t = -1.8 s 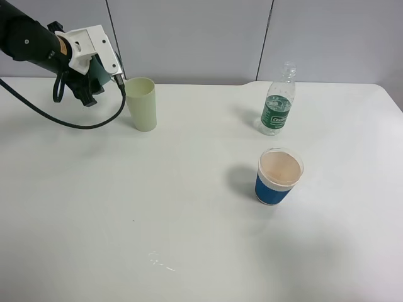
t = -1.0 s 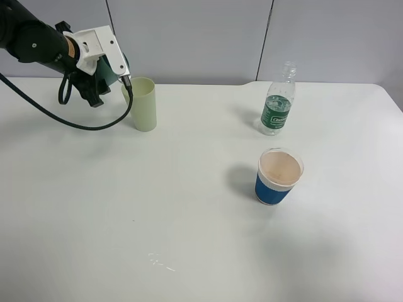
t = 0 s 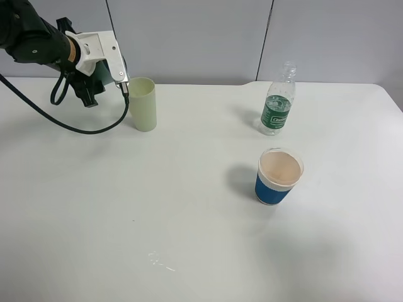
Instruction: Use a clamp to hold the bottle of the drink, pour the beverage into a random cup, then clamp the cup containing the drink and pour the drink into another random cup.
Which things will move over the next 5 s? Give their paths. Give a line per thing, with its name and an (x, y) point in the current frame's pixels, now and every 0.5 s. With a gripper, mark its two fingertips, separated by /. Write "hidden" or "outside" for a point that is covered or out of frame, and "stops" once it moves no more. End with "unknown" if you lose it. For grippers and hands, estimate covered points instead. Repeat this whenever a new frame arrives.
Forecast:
teal cup: (106, 70) (108, 69) (107, 68) (108, 67) (109, 65) (110, 64) (110, 63) (111, 62) (111, 60) stops
black robot gripper: (105, 91)/(93, 56) (105, 89)/(95, 53) (104, 87)/(95, 51) (104, 85)/(97, 49) (105, 83)/(99, 46) (105, 82)/(100, 44) (103, 81)/(100, 43) (103, 80)/(102, 42) (100, 78)/(104, 39) (98, 76)/(105, 38) (98, 75)/(106, 37)

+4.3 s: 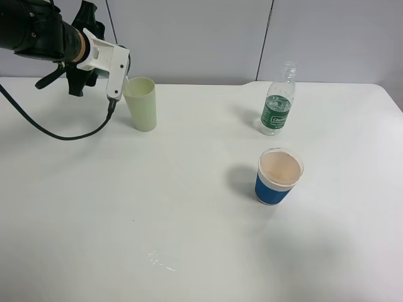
teal cup: (109, 59) (110, 58) (111, 57) (112, 56) (112, 56) (112, 55) (114, 50) (116, 30) (108, 11) (92, 28) (96, 79)
black robot gripper: (98, 77)/(104, 38) (98, 75)/(106, 37) (98, 74)/(107, 36) (98, 73)/(108, 35) (97, 73)/(109, 35) (97, 72)/(109, 34) (103, 69)/(108, 30) (116, 53)/(103, 17) (126, 37)/(95, 12) (122, 52)/(84, 34) (125, 98)/(90, 84)

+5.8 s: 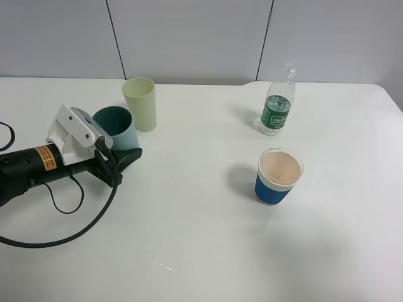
teal cup: (118, 133) (118, 149) stops
black robot gripper: (142, 150)/(111, 135) (139, 165)/(110, 149) (140, 165)/(110, 150) (140, 166)/(111, 150) (140, 164)/(110, 148) (142, 163)/(109, 144) (141, 160)/(107, 141) (140, 157)/(105, 138) (138, 146)/(103, 127) (128, 120)/(88, 103) (116, 99)/(72, 84)

